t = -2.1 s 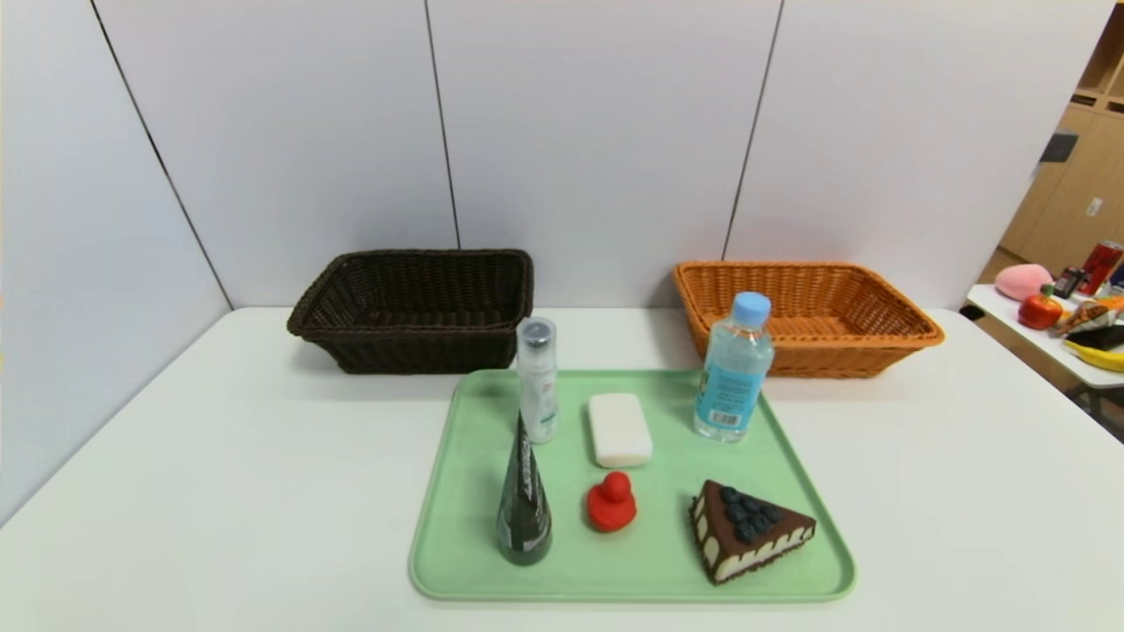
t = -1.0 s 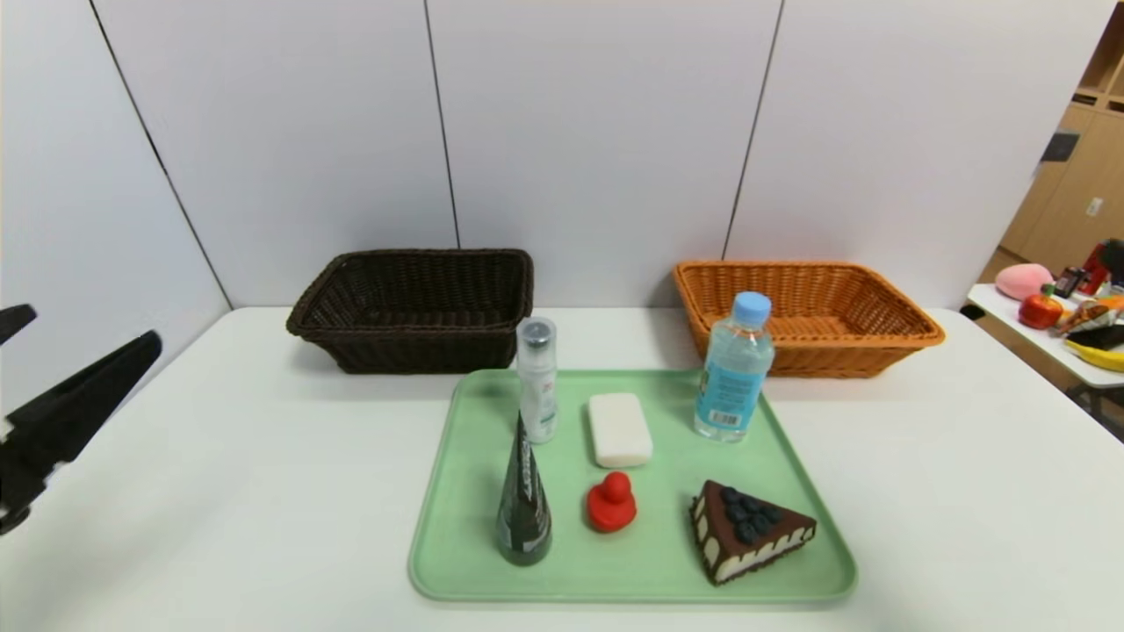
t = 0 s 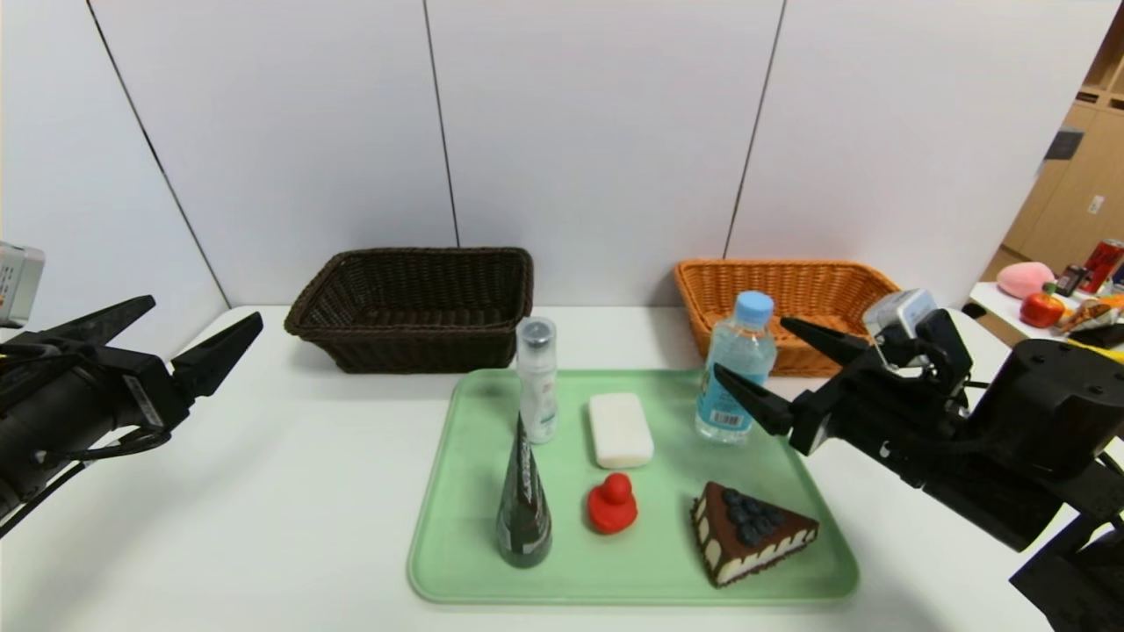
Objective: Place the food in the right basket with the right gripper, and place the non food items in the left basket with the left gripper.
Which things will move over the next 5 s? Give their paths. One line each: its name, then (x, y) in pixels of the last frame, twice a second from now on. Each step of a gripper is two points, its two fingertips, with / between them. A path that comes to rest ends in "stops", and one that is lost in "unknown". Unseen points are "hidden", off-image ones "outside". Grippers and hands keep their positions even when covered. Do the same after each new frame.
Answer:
water bottle with blue cap: (734, 367) (730, 367) (726, 367) (711, 365) (785, 273) (875, 220) (867, 247) (856, 266) (859, 266) (850, 270) (840, 274)
robot's right gripper: (727, 376)/(790, 332) (700, 363)/(762, 327) (705, 361)/(743, 339) (698, 358)/(726, 340) (771, 263)/(807, 248) (886, 189)/(927, 183) (843, 241)/(878, 239) (842, 254)/(876, 252) (845, 248)/(880, 246) (845, 251)/(894, 249) (840, 253)/(907, 250)

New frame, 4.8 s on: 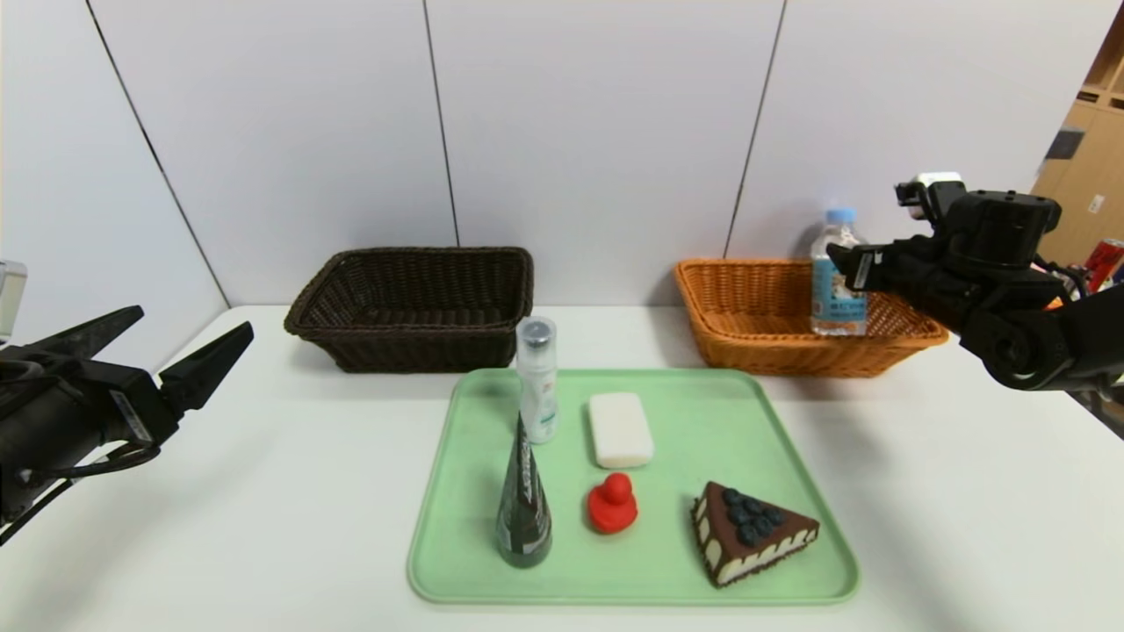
chocolate cake slice: (748, 530) (748, 530) (748, 530) (748, 530) (748, 530) (749, 530) (752, 528) (754, 517) (756, 507) (774, 438) (811, 299)
robot's left gripper: (133, 325)/(238, 338) (132, 329)/(238, 341) (134, 332)/(239, 345) (121, 329)/(232, 351) (107, 343)/(222, 372) (110, 357)/(224, 385) (112, 358)/(225, 386) (114, 358)/(227, 385) (114, 356)/(226, 383) (114, 356)/(227, 384) (121, 349)/(232, 377)
robot's right gripper: (842, 250)/(904, 247) (846, 242)/(923, 238) (788, 315)/(869, 303) (810, 564)/(850, 456) (778, 548)/(801, 441) (747, 557)/(768, 459) (728, 558)/(750, 465) (720, 560)/(741, 472) (726, 540)/(736, 498) (721, 357)/(744, 328) (813, 209)/(845, 196)

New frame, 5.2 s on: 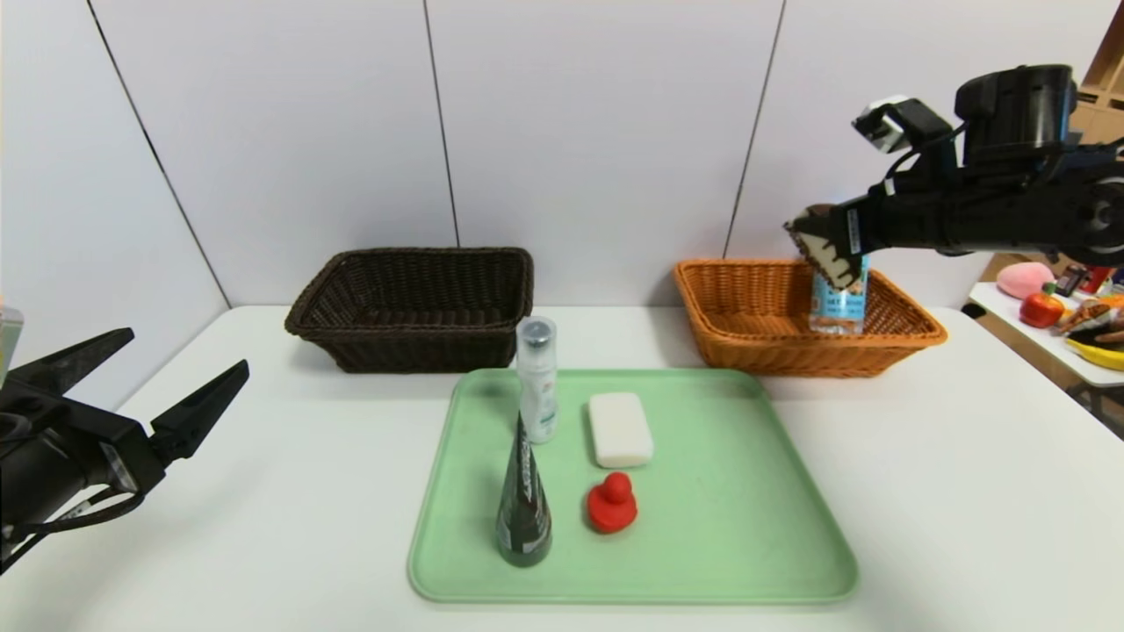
chocolate cake slice: (825, 244) (789, 274) (778, 305) (778, 320) (778, 320) hidden hidden hidden hidden hidden hidden
white soap bar: (620, 428) (620, 428) (620, 428) (620, 428) (620, 428) (620, 428) (620, 428) (620, 428) (620, 428) (621, 429) (628, 407)
robot's right gripper: (808, 227)/(838, 216) (779, 256)/(809, 245) (765, 266)/(815, 248) (758, 253)/(821, 232) (664, 248)/(741, 235) (617, 318)/(699, 310) (606, 389)/(686, 373) (600, 425)/(678, 403) (591, 436)/(666, 414) (600, 437)/(650, 422) (607, 422)/(650, 409)

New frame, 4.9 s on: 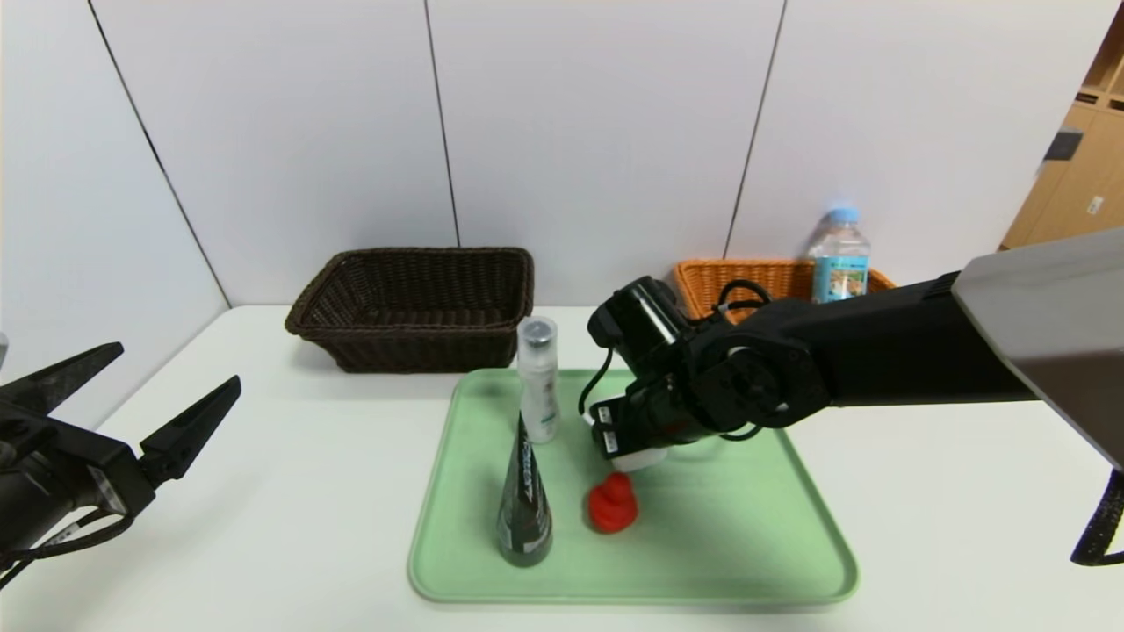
white soap bar: (627, 434) (632, 333) (588, 199) (498, 144) (451, 236) (474, 261) (490, 321) stops
robot's left gripper: (110, 364)/(224, 393) (109, 364)/(223, 392) (109, 368)/(223, 397) (108, 370)/(222, 399) (101, 368)/(217, 398) (98, 366)/(215, 396) (94, 367)/(212, 397) (94, 404)/(209, 430) (86, 370)/(202, 397) (103, 334)/(217, 362) (290, 328)/(372, 377)
robot's right gripper: (607, 435)/(649, 422) (612, 337)/(658, 328) (592, 205)/(640, 198) (461, 161)/(510, 152) (431, 259)/(473, 243) (454, 259)/(503, 240) (446, 248)/(510, 225) (455, 187)/(531, 167) (549, 135)/(628, 122) (763, 149)/(855, 128) (932, 309)/(1050, 285)

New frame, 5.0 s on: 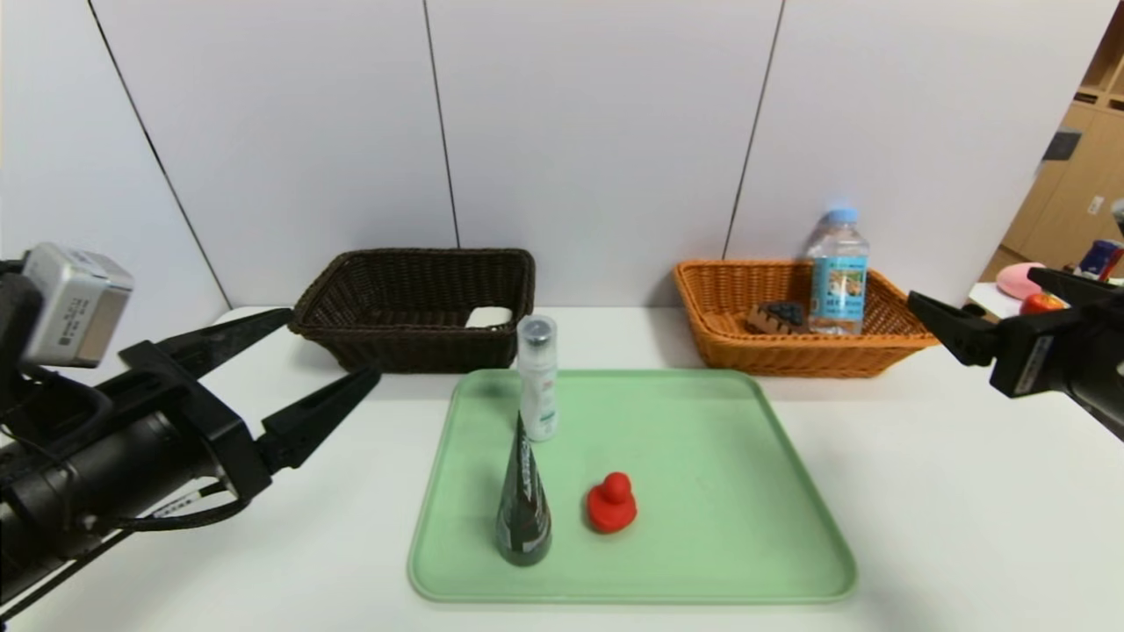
robot's left gripper: (290, 328)/(372, 377) (421, 361)/(494, 422) (466, 335)/(538, 386) (427, 340)/(510, 399) (415, 403)/(499, 512) (460, 481)/(527, 627) (483, 470)/(555, 588) (497, 456)/(573, 555) (507, 450)/(584, 536) (499, 456)/(573, 533) (506, 463)/(559, 517)
robot's right gripper: (932, 309)/(1050, 285) (996, 380)/(1121, 354) (1017, 400)/outside (1016, 421)/outside (1019, 444)/outside (1024, 448)/outside (1024, 448)/outside (1019, 449)/outside (1018, 452)/outside (1015, 459)/outside (1013, 466)/outside

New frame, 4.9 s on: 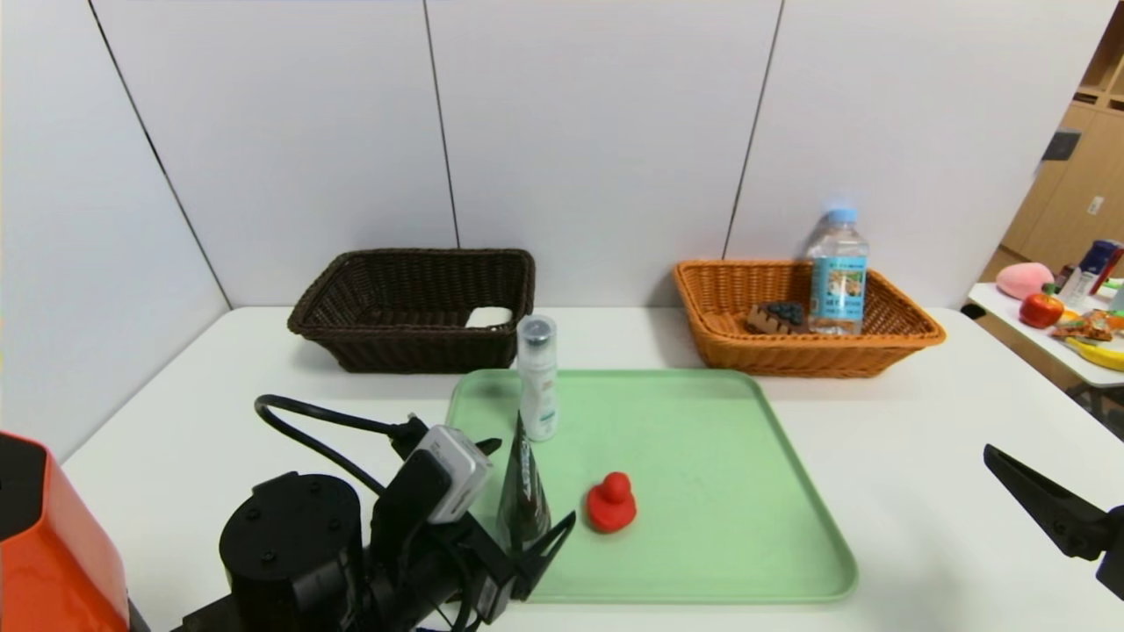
black L'Oreal tube: (523, 500) (518, 495) (510, 454) (470, 386) (385, 263) (364, 235) (373, 263) (436, 320) stops
robot's left gripper: (499, 457)/(566, 524) (524, 483)/(540, 499) (524, 480)/(536, 492) (484, 389)/(497, 400) (377, 252)/(389, 257) (373, 235)/(384, 239) (361, 247)/(385, 256) (348, 233)/(399, 254) (428, 270)/(496, 307) (446, 359)/(516, 403) (486, 368)/(553, 414)
robot's right gripper: (1014, 464)/outside (1013, 466)/outside (1014, 473)/outside (1010, 471)/outside (1013, 462)/outside (1016, 459)/outside (1020, 470)/outside (1027, 469)/outside (1030, 473)/outside (1034, 486)/outside (1031, 494)/outside

